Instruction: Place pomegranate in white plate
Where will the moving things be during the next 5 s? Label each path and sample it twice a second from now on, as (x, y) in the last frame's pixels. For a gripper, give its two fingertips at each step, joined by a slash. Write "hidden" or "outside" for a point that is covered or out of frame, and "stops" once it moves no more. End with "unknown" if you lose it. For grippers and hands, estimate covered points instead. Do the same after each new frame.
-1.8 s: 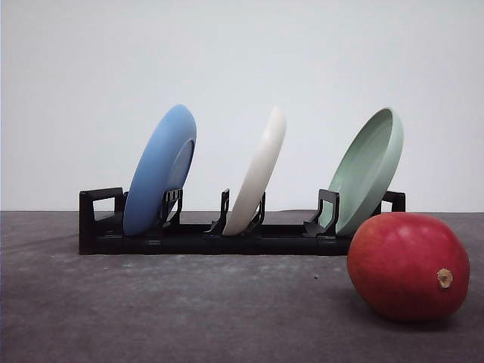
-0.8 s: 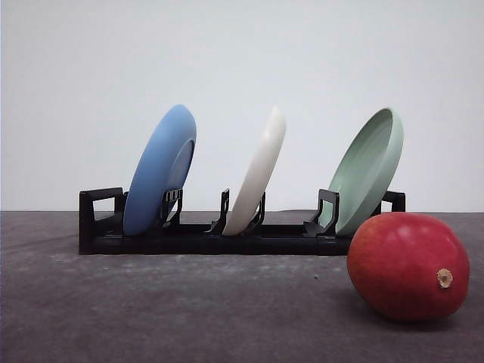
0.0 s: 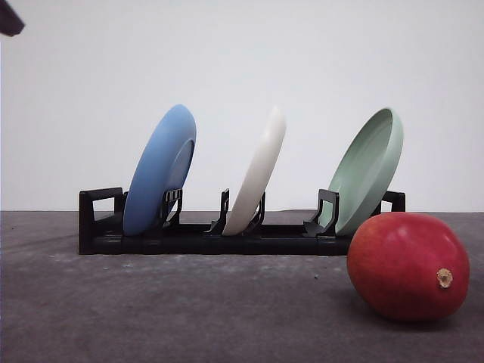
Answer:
white plate: (256, 172) (256, 172) (256, 172) (255, 172) (255, 172) (255, 172) (245, 151) (230, 116) (214, 82) (198, 94) (202, 176)
robot's left gripper: (27, 33)/(28, 33) (50, 10)/outside (156, 28)/(173, 13) (252, 102)/(277, 98) (278, 139)/(304, 140) (286, 156)/(294, 156) (284, 139)/(285, 139) (274, 92)/(275, 91) (249, 31)/(250, 30) (207, 34)/(208, 33) (176, 186)/(176, 187)
robot's right gripper: outside (474, 18)/outside (468, 11)/outside (468, 11)/outside stops

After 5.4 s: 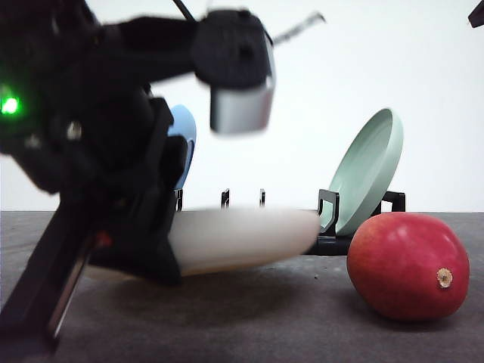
white plate: (206, 242) (205, 269) (204, 290) stops
red pomegranate: (408, 266) (408, 266) (408, 266) (408, 266) (408, 266) (408, 266) (409, 267) (403, 247) (346, 219) (228, 229) (211, 245)
robot's left gripper: (182, 255)/(181, 258) (188, 261)/(172, 311) (170, 173)/(182, 173) (70, 89)/(98, 75) (10, 84)/(43, 75) (2, 97)/(36, 88) stops
robot's right gripper: (469, 15)/outside (469, 15)/outside (469, 16)/outside (473, 25)/outside (479, 54)/outside (441, 178)/outside (354, 215)/(427, 241) (359, 271)/(423, 289) (315, 192)/(368, 212) (195, 223)/(248, 238) (165, 254)/(222, 265)

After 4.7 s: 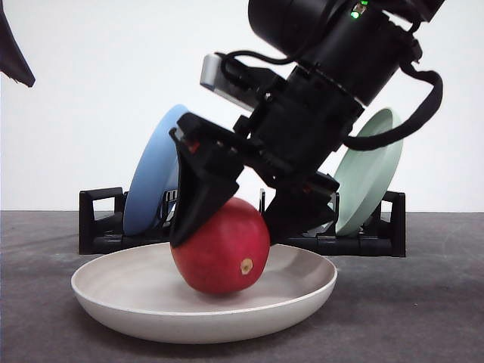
red pomegranate: (220, 245) (204, 246) stops
robot's left gripper: (2, 98)/(36, 88) (1, 98)/(36, 88) (1, 98)/(36, 88) (1, 99)/(35, 89) (12, 100)/(14, 100) (10, 103)/(12, 102) outside outside outside outside outside
robot's right gripper: (168, 246)/(223, 258) (154, 253)/(225, 267) (221, 133)/(276, 155) (370, 119)/(422, 143) (448, 146)/(449, 146) (445, 138)/(446, 139) stops

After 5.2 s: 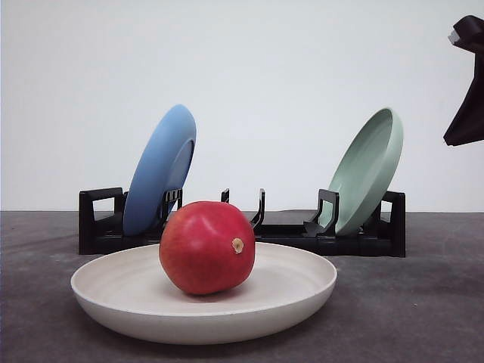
robot's right gripper: (445, 138)/(446, 139) outside outside outside stops

